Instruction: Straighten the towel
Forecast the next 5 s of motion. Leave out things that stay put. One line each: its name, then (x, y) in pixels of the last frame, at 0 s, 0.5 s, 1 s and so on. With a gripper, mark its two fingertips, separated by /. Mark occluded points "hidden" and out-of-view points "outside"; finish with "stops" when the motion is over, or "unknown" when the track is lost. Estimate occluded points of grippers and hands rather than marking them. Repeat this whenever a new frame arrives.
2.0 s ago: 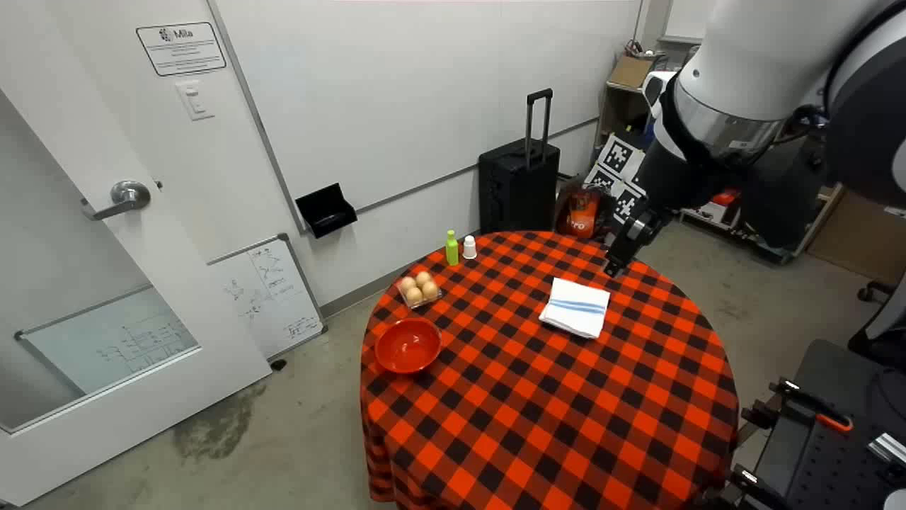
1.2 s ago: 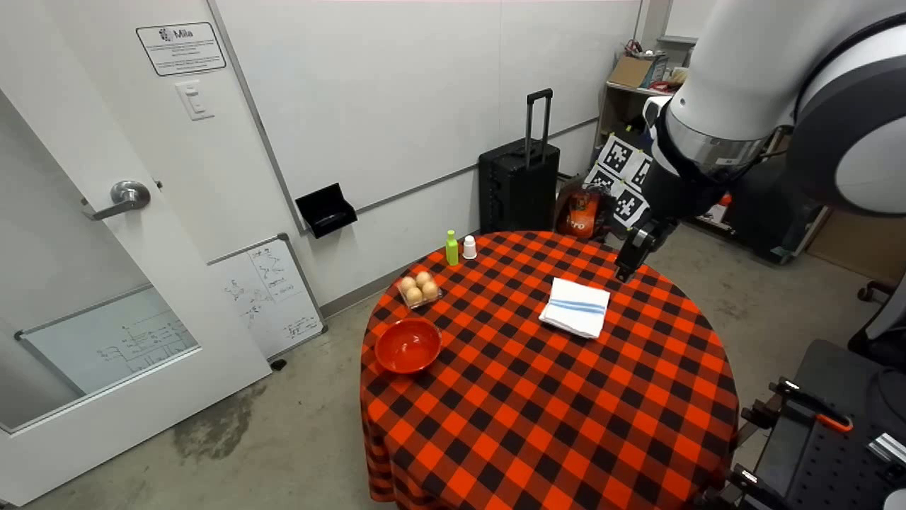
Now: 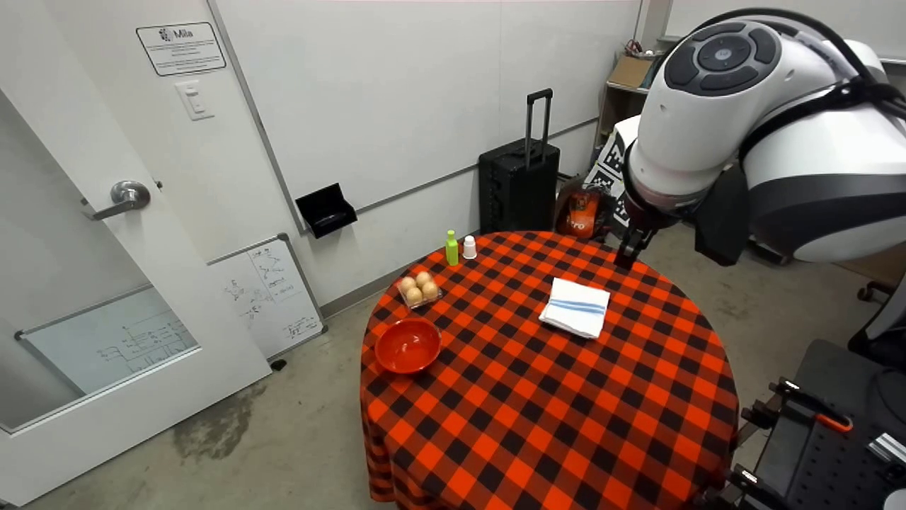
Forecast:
gripper: (648, 214)/(623, 258) (641, 220)/(618, 264) (620, 229)/(598, 270) (594, 250)/(573, 284) (571, 267)/(553, 299) (571, 281)/(554, 311) (575, 287)/(558, 314) (575, 301)/(559, 328) stops

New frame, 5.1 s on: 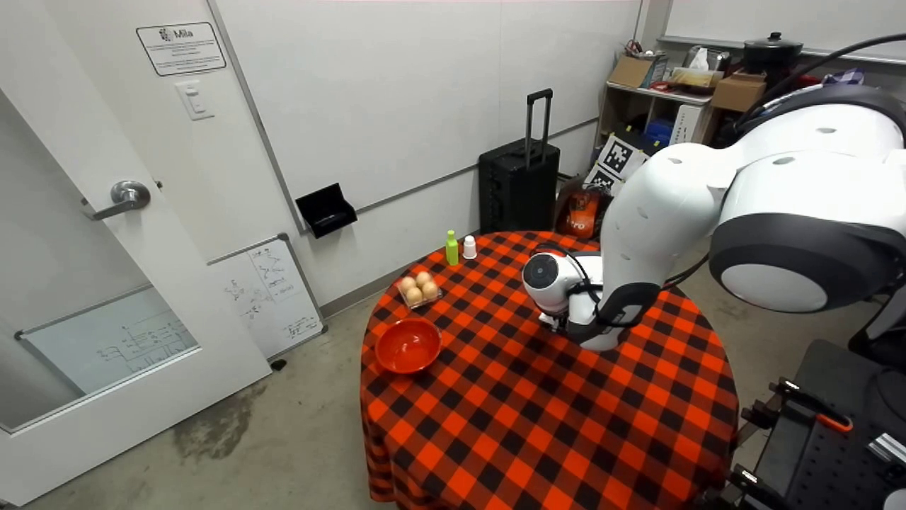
gripper: (570, 304)/(563, 326) (566, 309)/(565, 314) (566, 301)/(562, 317) (569, 290)/(560, 321) (571, 278)/(561, 307) (572, 272)/(561, 300) (570, 286)/(558, 312) (569, 299)/(555, 320) (567, 291)/(558, 303) (554, 282)/(553, 283) (550, 271)/(549, 272)

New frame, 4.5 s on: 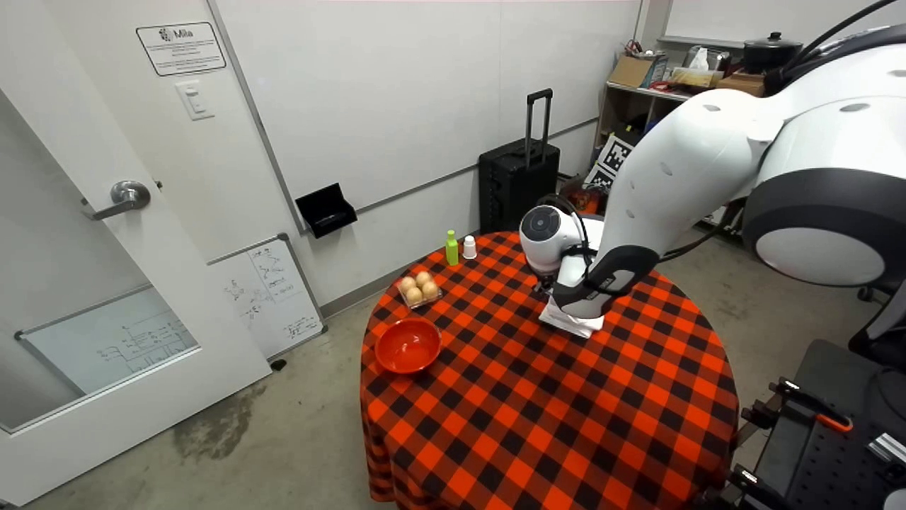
white towel with blue stripes: (573, 307) (571, 302) (572, 284) (580, 248) (614, 207) (687, 166) (738, 120) (695, 144) (675, 145) (668, 134) (643, 167)
gripper: (554, 282)/(553, 284) (550, 272)/(549, 274) (548, 223)/(547, 225) (579, 146)/(578, 148) (658, 77)/(656, 78) (763, 12)/(761, 13) outside (756, 7)/(754, 7) (726, 16)/(724, 16) outside outside

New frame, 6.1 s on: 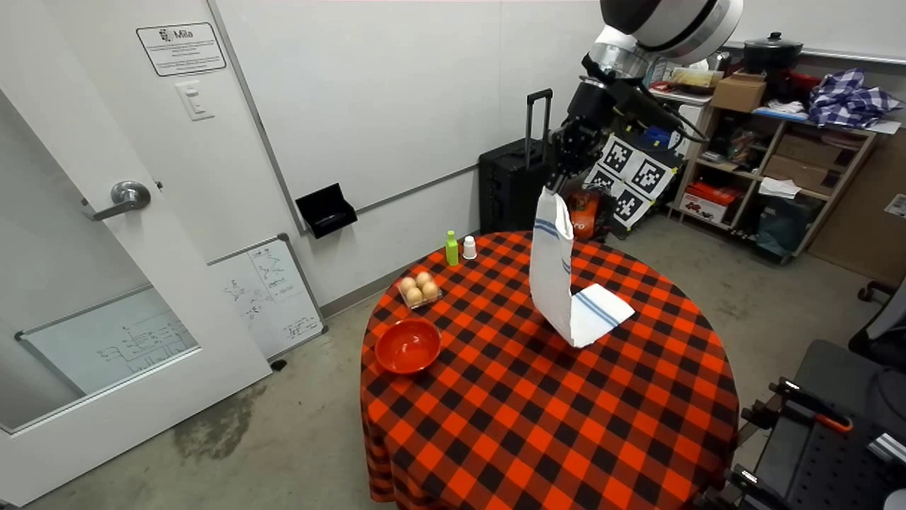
white towel with blue stripes: (571, 283) (569, 301) (566, 329) (552, 361) (536, 404) stops
gripper: (554, 194)/(552, 194) (542, 239)/(540, 239) (520, 293)/(519, 293) (507, 335)/(506, 336) (502, 364)/(498, 376) (485, 347)/(480, 374) (517, 284)/(508, 310) (586, 255)/(573, 280) (612, 274)/(598, 297) (617, 290)/(603, 312) (609, 298)/(593, 316)

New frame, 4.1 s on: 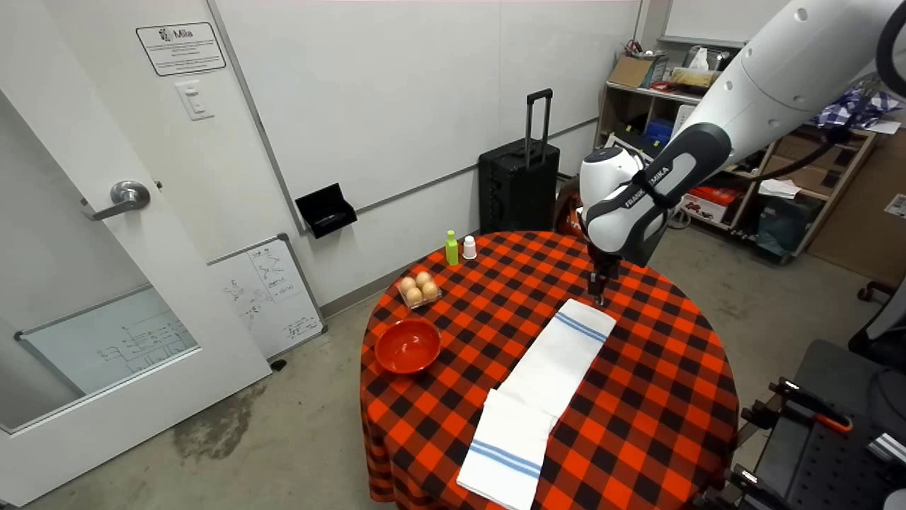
white towel with blue stripes: (535, 405) (535, 405) (535, 405) (535, 405) (535, 405) (535, 405) (535, 405) (535, 405) (544, 395) (559, 382) (568, 373)
gripper: (613, 277)/(600, 301) (617, 290)/(603, 311) (606, 300)/(590, 317) (594, 302)/(577, 316) (589, 311)/(574, 325) (597, 309)/(581, 322) (596, 315)/(584, 326) (588, 325)/(584, 329) (601, 319)/(601, 319) (627, 304)/(627, 304) (631, 287)/(631, 288)

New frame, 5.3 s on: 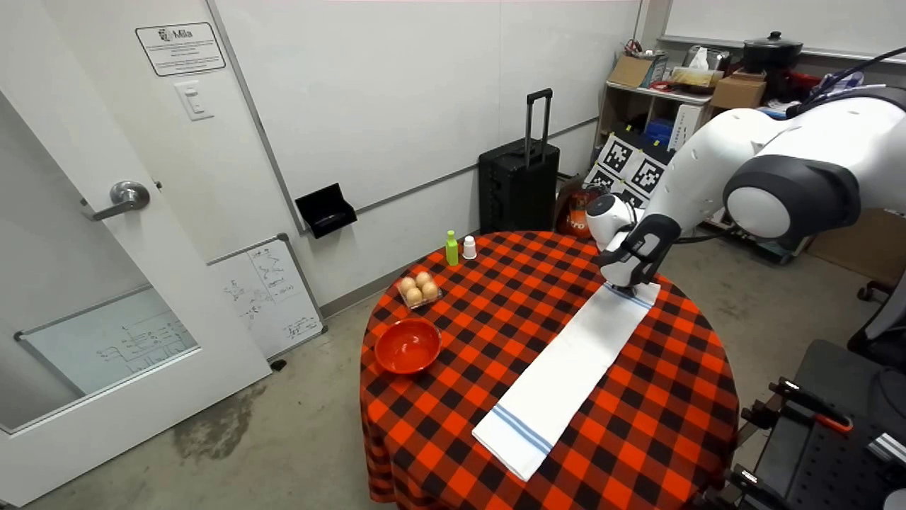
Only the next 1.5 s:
gripper: (638, 283)/(633, 293) (639, 266)/(627, 289) (608, 262)/(590, 284) (577, 271)/(554, 290)

